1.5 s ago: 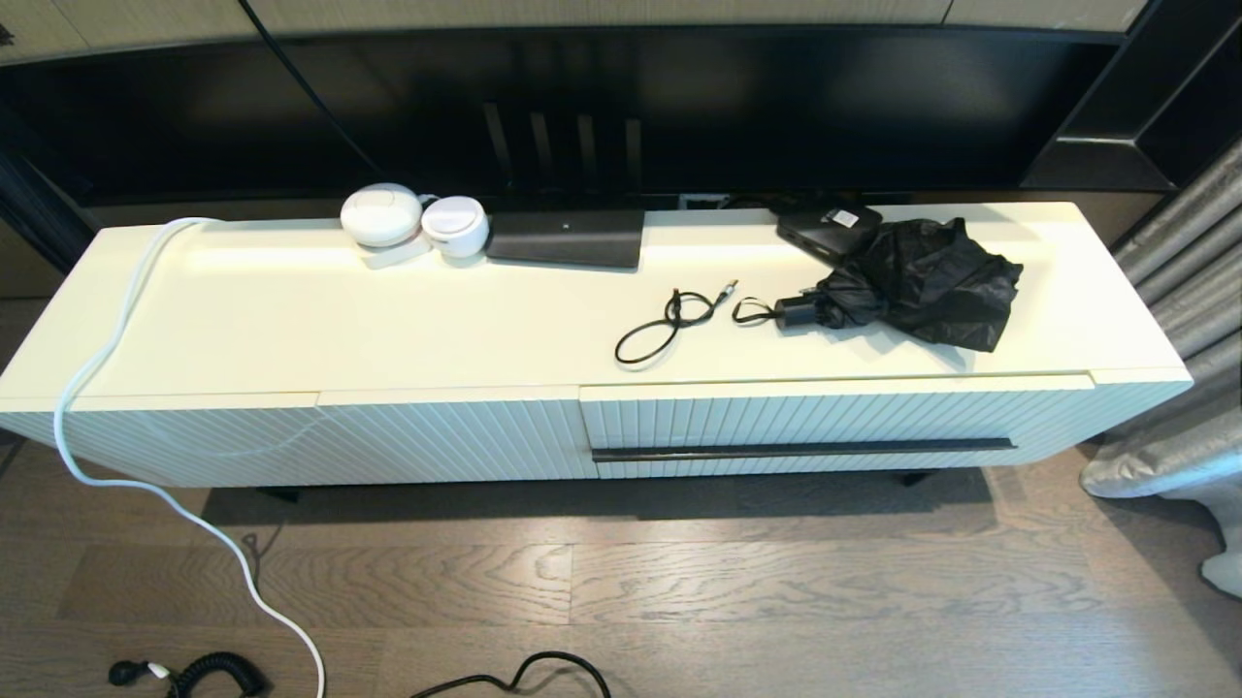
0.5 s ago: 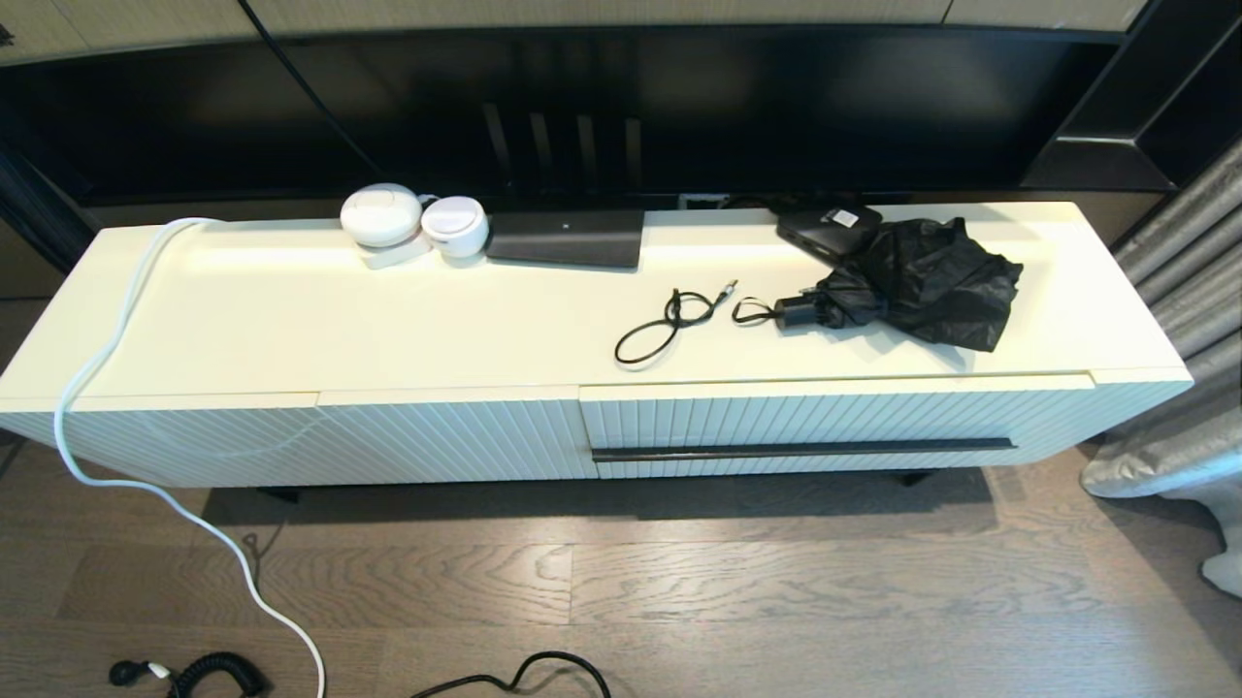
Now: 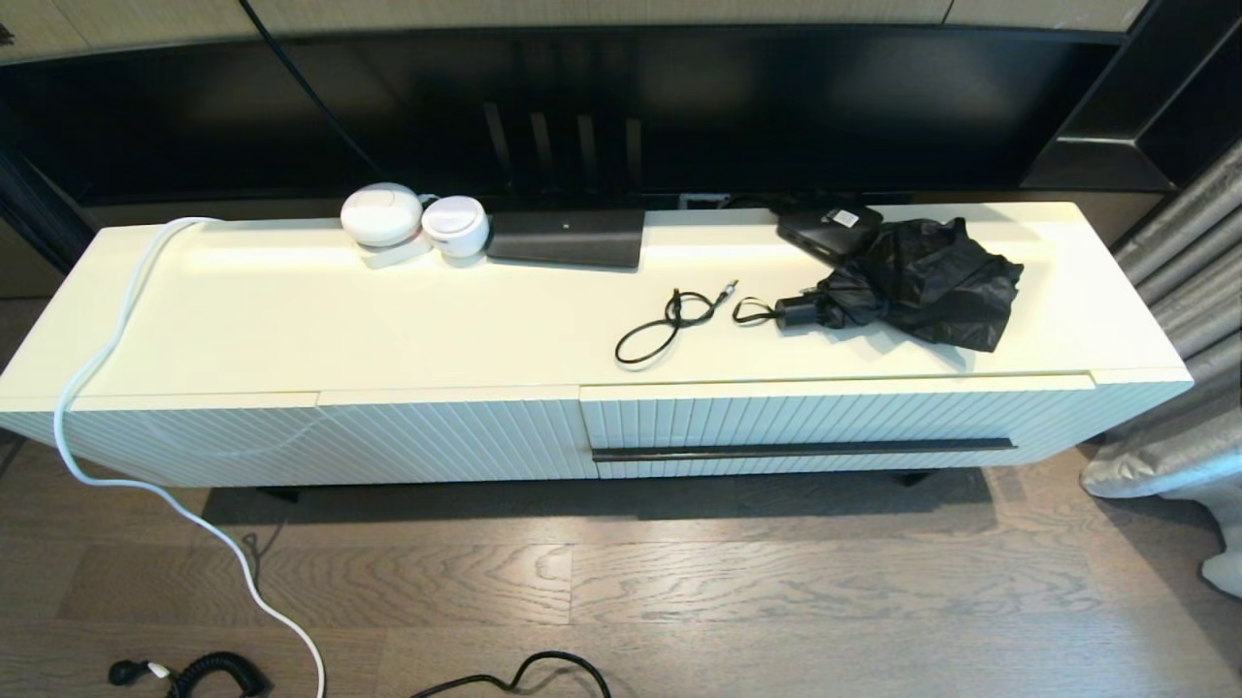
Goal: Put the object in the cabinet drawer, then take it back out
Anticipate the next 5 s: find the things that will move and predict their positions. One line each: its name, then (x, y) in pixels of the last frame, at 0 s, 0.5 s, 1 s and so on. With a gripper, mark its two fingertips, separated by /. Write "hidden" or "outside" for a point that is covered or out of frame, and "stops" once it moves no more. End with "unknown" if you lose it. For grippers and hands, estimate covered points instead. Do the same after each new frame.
robot's right gripper: outside outside (1146, 454)/(1147, 450) (956, 454)/(956, 451) (873, 462)/(873, 460) (848, 474)/(848, 472) (829, 483)/(829, 481) (812, 492)/(812, 490) (803, 483)/(803, 480) (811, 517)/(814, 467) (820, 546)/(818, 474)

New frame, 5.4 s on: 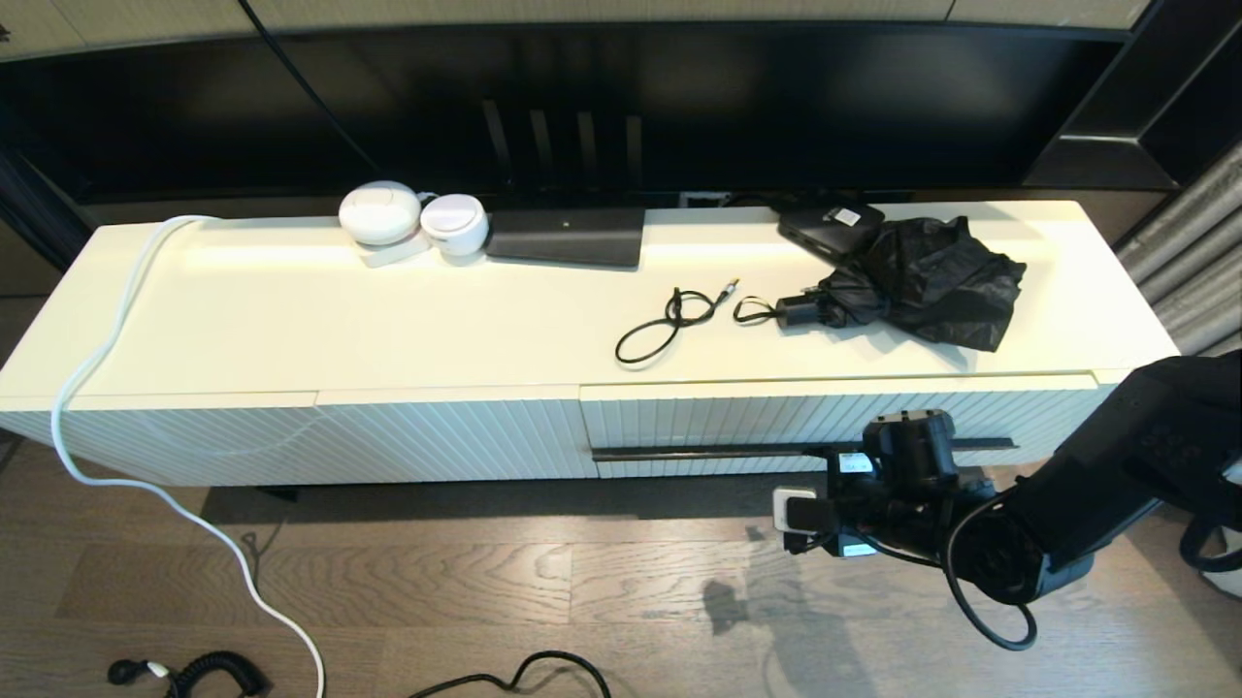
robot's right gripper: (807, 531)/(806, 455) (791, 522)/(794, 447) (785, 520)/(789, 445) (784, 521)/(788, 447) (784, 528)/(787, 454) (788, 539)/(790, 463) (796, 562)/(795, 484) (804, 583)/(801, 502) (810, 588)/(806, 504) (832, 579)/(830, 483) (960, 607)/(959, 475)

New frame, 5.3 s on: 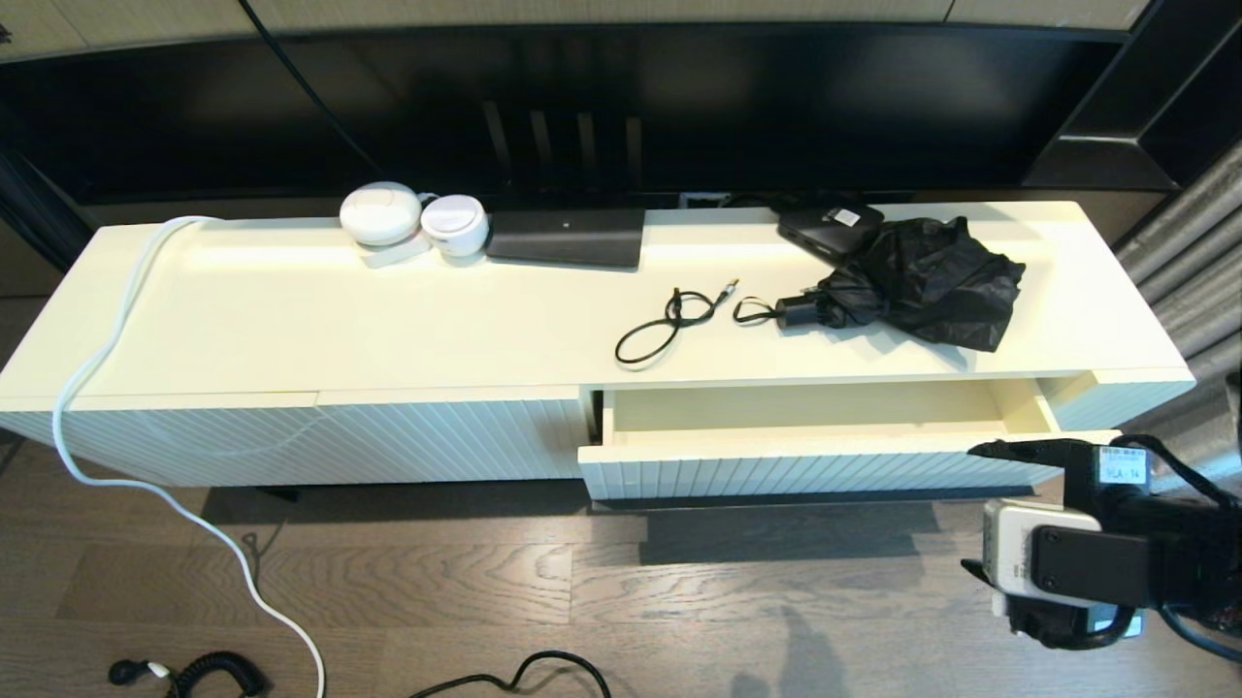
robot's right gripper: (967, 565)/(973, 456) (908, 458)/(908, 456) (841, 430)/(842, 427) (836, 412)/(836, 410) (823, 410)/(823, 408) (823, 405)/(823, 403) (817, 401)/(817, 399) (820, 414)/(820, 412) (823, 423)/(823, 421) (833, 454)/(833, 452) (845, 483)/(845, 481)

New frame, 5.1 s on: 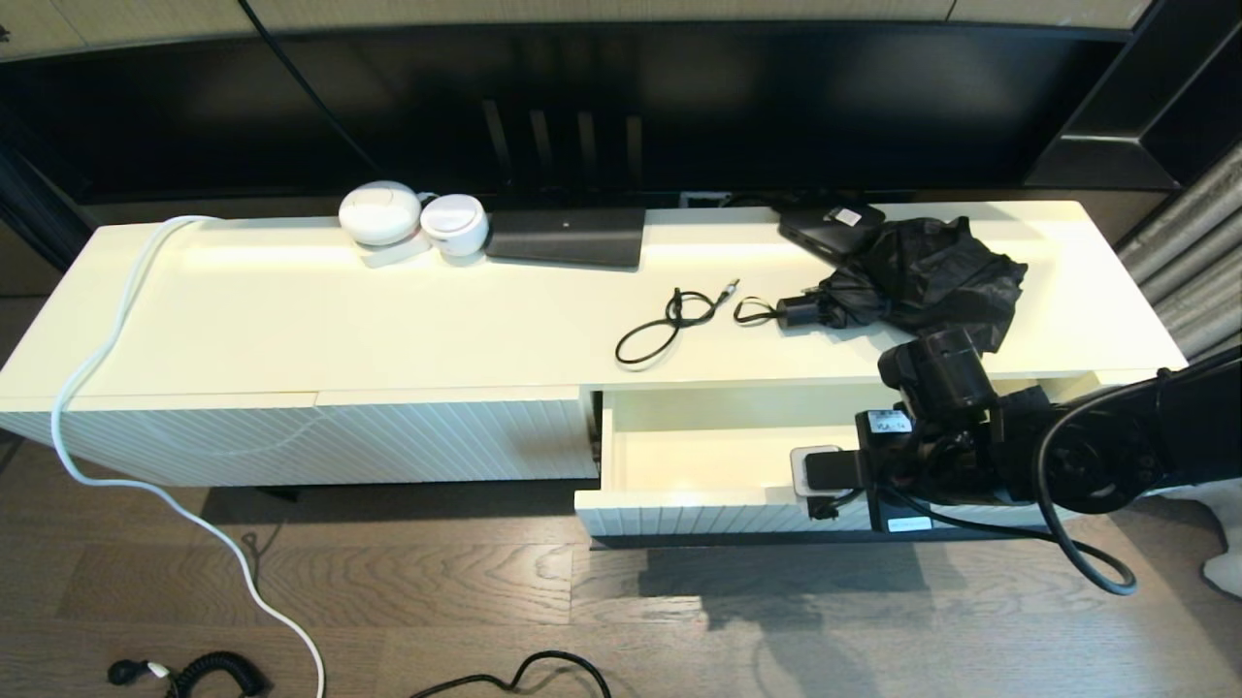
cream drawer with ribbed front: (840, 461) (843, 470) (845, 478) (848, 486) stops
robot's right gripper: (847, 491)/(847, 489) (854, 514)/(853, 512) (859, 537)/(859, 535) (875, 567)/(875, 565) (880, 575)/(880, 573) (857, 536)/(856, 533) (939, 421)/(939, 418) (975, 355)/(975, 352) (924, 330)/(921, 315) (908, 365)/(895, 295) (886, 346)/(875, 262)

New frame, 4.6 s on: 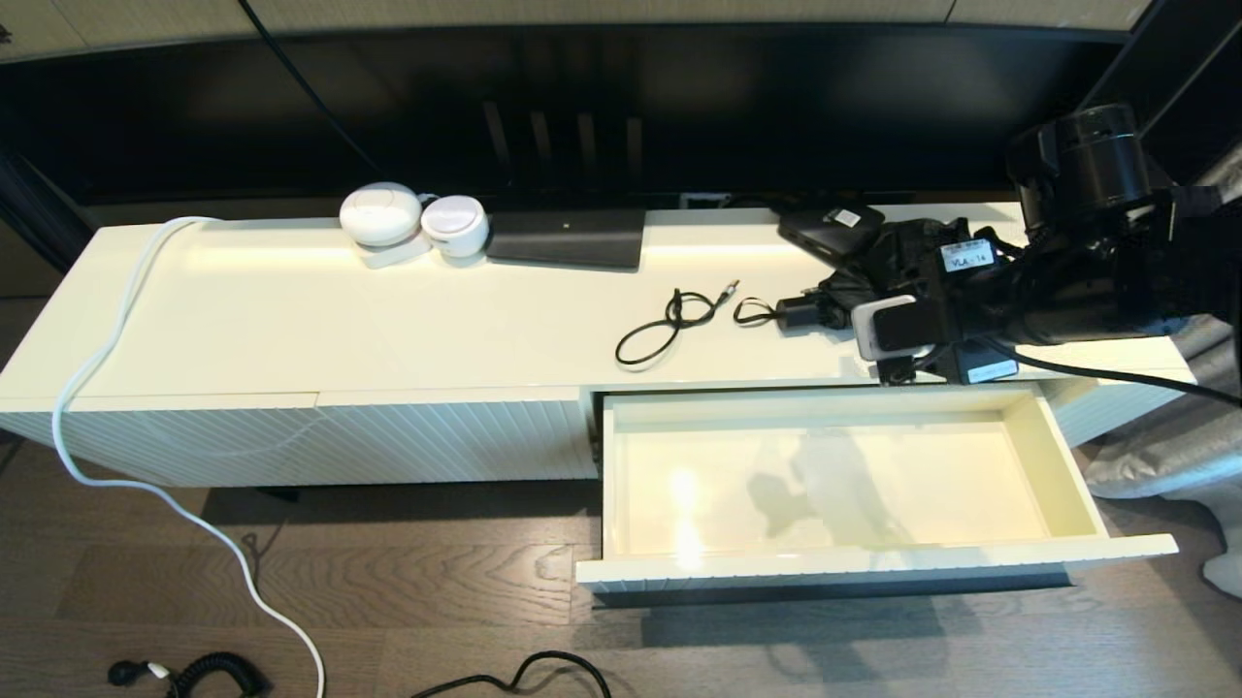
robot's right gripper: (906, 364)/(893, 289) (879, 344)/(868, 261) (852, 331)/(844, 247) (852, 331)/(847, 248) (851, 340)/(845, 258) (847, 340)/(841, 257) (847, 331)/(843, 247) (844, 326)/(841, 241) (843, 319)/(841, 258) (842, 305)/(841, 280) (849, 304)/(848, 279)

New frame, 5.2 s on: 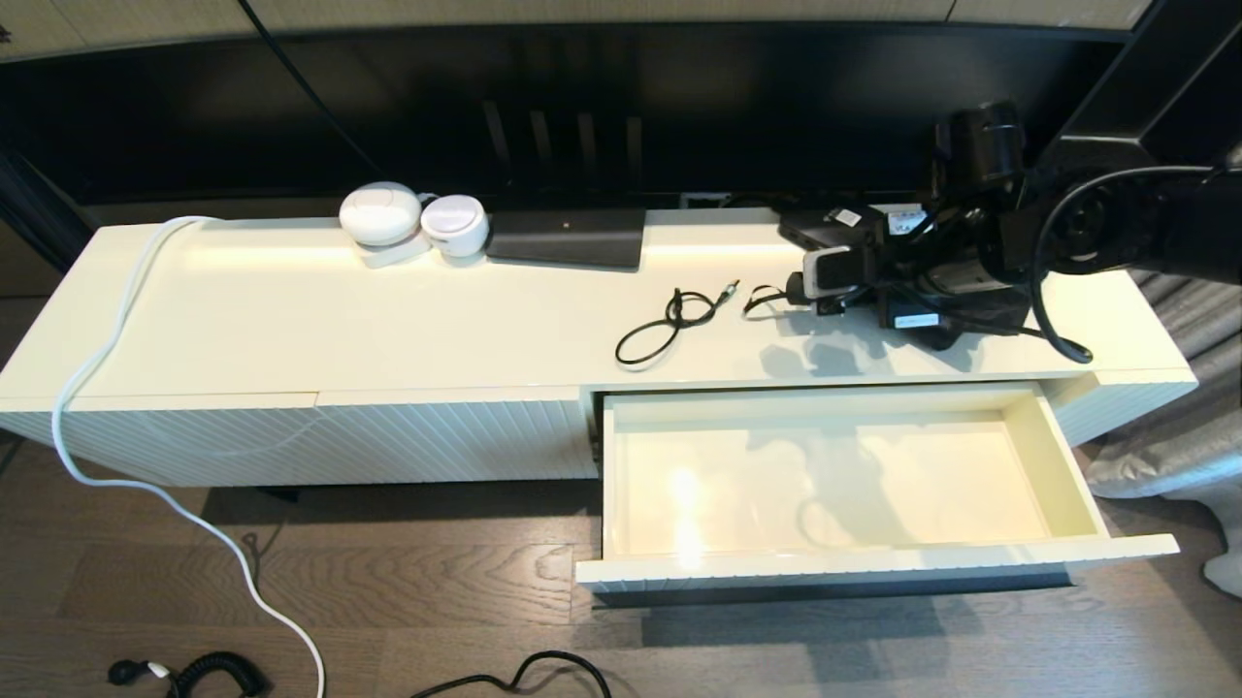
black folded umbrella: (920, 285) (965, 263) (1014, 309) (1011, 371) (970, 417) (948, 444) (929, 463) (909, 470) (892, 471) stops
robot's right gripper: (864, 294)/(863, 268) (923, 263)/(924, 231) (978, 303)/(981, 267) (977, 358)/(984, 322) (932, 405)/(939, 372) (910, 426)/(916, 397) (902, 453)/(904, 424) (870, 466)/(873, 438) (859, 470)/(864, 424) (863, 445)/(879, 369) (869, 394)/(914, 305)

